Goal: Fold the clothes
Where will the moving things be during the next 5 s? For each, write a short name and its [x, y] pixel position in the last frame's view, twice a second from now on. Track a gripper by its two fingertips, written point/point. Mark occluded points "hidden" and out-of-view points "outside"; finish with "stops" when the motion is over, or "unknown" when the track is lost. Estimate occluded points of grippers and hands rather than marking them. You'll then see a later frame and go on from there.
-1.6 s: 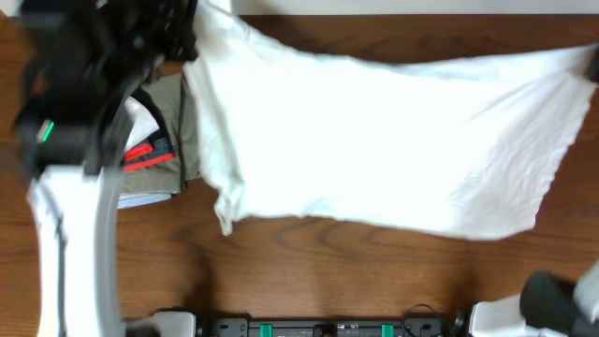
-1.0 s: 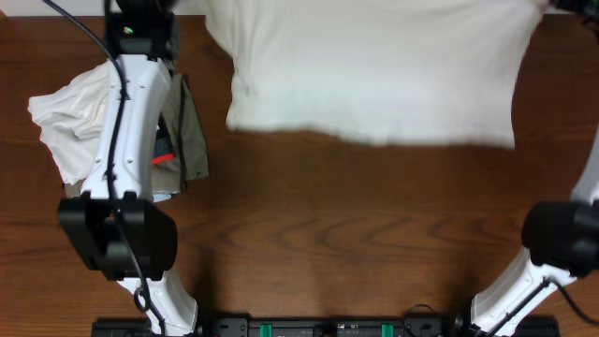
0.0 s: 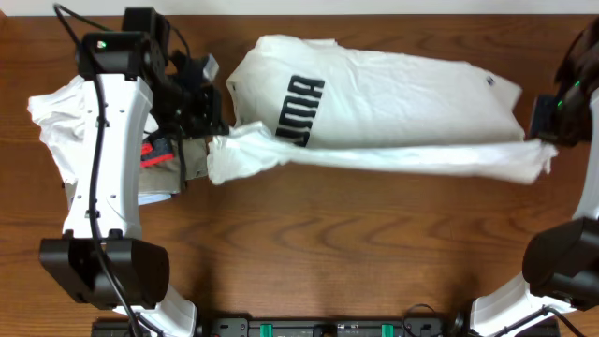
white T-shirt with black lettering: [376, 114] [375, 122] [373, 131] [372, 133] [370, 132] [369, 130] [369, 130] [369, 130] [369, 130] [369, 129] [370, 122]
robot's left gripper: [226, 132]/[226, 132] [228, 169]/[229, 169] [233, 180]/[234, 179] [240, 213]/[241, 213] [241, 165]/[242, 165] [234, 128]/[235, 128] [235, 134]/[236, 134] [235, 135]/[236, 135] [235, 135]/[236, 135] [235, 135]/[236, 135] [237, 104]/[238, 104]
robot's right gripper: [545, 143]/[545, 143] [521, 193]/[521, 193] [515, 199]/[515, 199] [523, 208]/[523, 208] [524, 189]/[528, 191] [515, 188]/[520, 191] [491, 214]/[498, 217] [483, 218]/[494, 224] [479, 221]/[489, 227] [483, 221]/[483, 221] [515, 164]/[515, 164]

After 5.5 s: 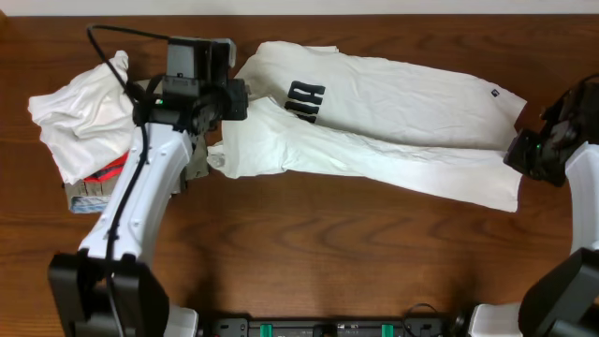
white T-shirt with black lettering: [371, 121] [373, 122] [373, 122] [373, 122] [373, 122] [373, 122] [373, 122] [373, 122] [373, 122] [383, 129] [387, 133]
robot's left gripper: [239, 93]/[240, 93] [255, 96]/[256, 96] [259, 102]/[272, 103] [254, 131]/[267, 132] [249, 128]/[266, 131] [249, 134]/[266, 138] [249, 134]/[266, 137] [249, 133]/[266, 136] [250, 128]/[267, 131] [249, 139]/[266, 141] [250, 148]/[268, 150]
robot's right gripper: [517, 162]/[517, 162] [527, 151]/[527, 151] [517, 159]/[521, 161] [514, 169]/[518, 172] [512, 178]/[520, 182] [514, 184]/[524, 190] [504, 177]/[518, 184] [514, 147]/[524, 153] [500, 153]/[513, 161] [517, 170]/[532, 179] [538, 163]/[555, 174]

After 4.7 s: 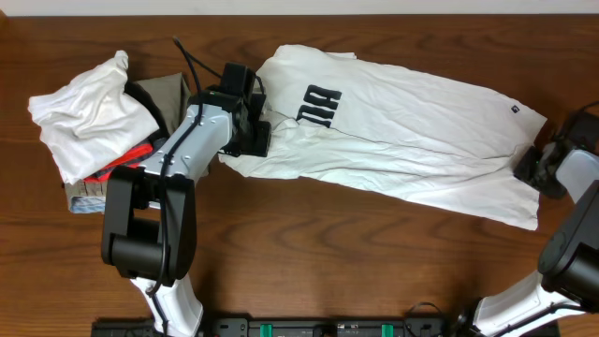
robot's left gripper: [250, 146]/[268, 148] [254, 148]/[265, 150] [255, 119]/[256, 120] [253, 120]/[254, 121] [249, 149]/[250, 149] [249, 150]/[250, 151] [248, 155]/[249, 155] [254, 169]/[255, 169] [258, 138]/[266, 137] [274, 162]/[288, 159] [270, 155]/[292, 145]
robot's right gripper: [528, 173]/[543, 183] [537, 157]/[554, 167] [514, 172]/[525, 179] [477, 194]/[487, 200] [490, 189]/[503, 195] [499, 184]/[511, 188] [506, 181]/[511, 183] [535, 170]/[538, 172] stops

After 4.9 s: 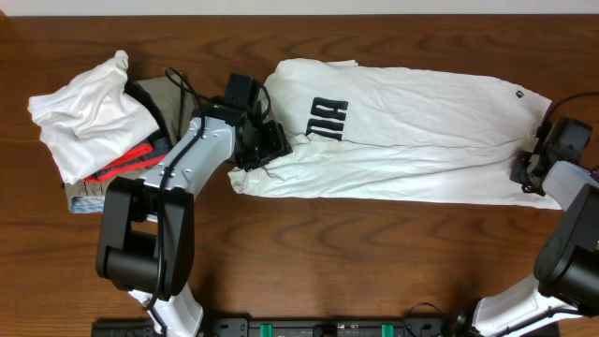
white T-shirt with black lettering: [399, 135] [399, 135] [399, 135] [399, 134] [399, 132] [399, 132] [399, 132] [398, 132] [392, 139] [384, 152] [386, 166]
robot's left gripper: [270, 159]/[291, 150] [276, 159]/[297, 149] [288, 139]/[292, 137] [297, 111]/[298, 111] [303, 78]/[304, 78] [284, 97]/[302, 97] [268, 133]/[286, 133] [257, 161]/[278, 160] [239, 193]/[263, 188] [231, 205]/[255, 199] [225, 224]/[250, 217]
robot's right gripper: [532, 172]/[537, 173] [532, 172]/[537, 173] [532, 172]/[537, 173] [532, 171]/[537, 173] [532, 171]/[537, 173] [532, 172]/[537, 173] [532, 172]/[537, 173] [532, 171]/[537, 173] [529, 171]/[535, 173] [523, 181]/[529, 183] [522, 210]/[526, 213]

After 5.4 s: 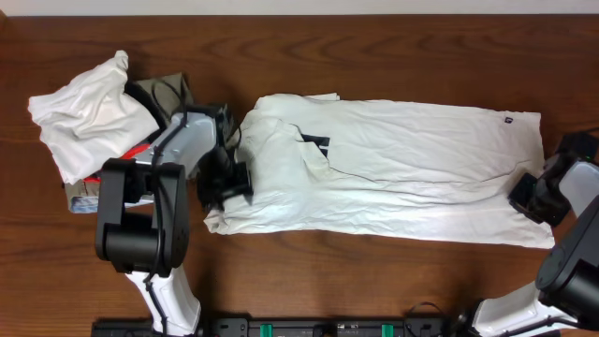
robot's left gripper: [226, 210]/[250, 204] [223, 91]/[249, 87] [230, 53]/[257, 52] [247, 88]/[271, 86] [258, 90]/[281, 88] [284, 99]/[285, 99] [281, 121]/[282, 121] [281, 108]/[287, 107] [279, 102]/[292, 101] [292, 105]/[302, 105] [275, 103]/[293, 103]
robot's right gripper: [522, 211]/[527, 214] [537, 133]/[561, 147] [522, 127]/[547, 139] [516, 136]/[541, 149] [516, 141]/[540, 153] [515, 143]/[538, 155] [520, 141]/[542, 151] [518, 141]/[539, 151] [515, 144]/[536, 154] stops

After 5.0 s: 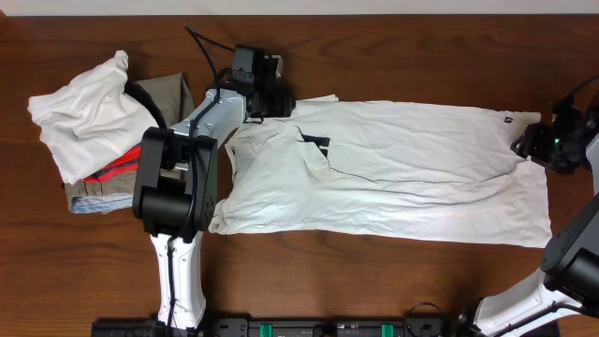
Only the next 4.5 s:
white T-shirt with black lettering: [387, 169] [387, 169] [387, 169] [387, 169] [387, 169] [387, 170] [385, 173] [384, 181] [382, 188] [381, 193]
robot's left gripper: [275, 103]/[293, 103] [287, 106]/[287, 106] [286, 91]/[287, 91] [291, 92]/[292, 92] [291, 92]/[292, 92] [285, 102]/[286, 102] [286, 97]/[286, 97] [277, 125]/[278, 124] [274, 140]/[275, 140] [271, 161]/[272, 161]
robot's right gripper: [514, 146]/[534, 156] [514, 145]/[535, 155] [532, 117]/[552, 127] [524, 112]/[546, 123] [529, 116]/[536, 119] [539, 122]/[539, 122] [546, 130]/[546, 130] [538, 152]/[538, 152] [559, 170]/[560, 170] [553, 174]/[554, 176]

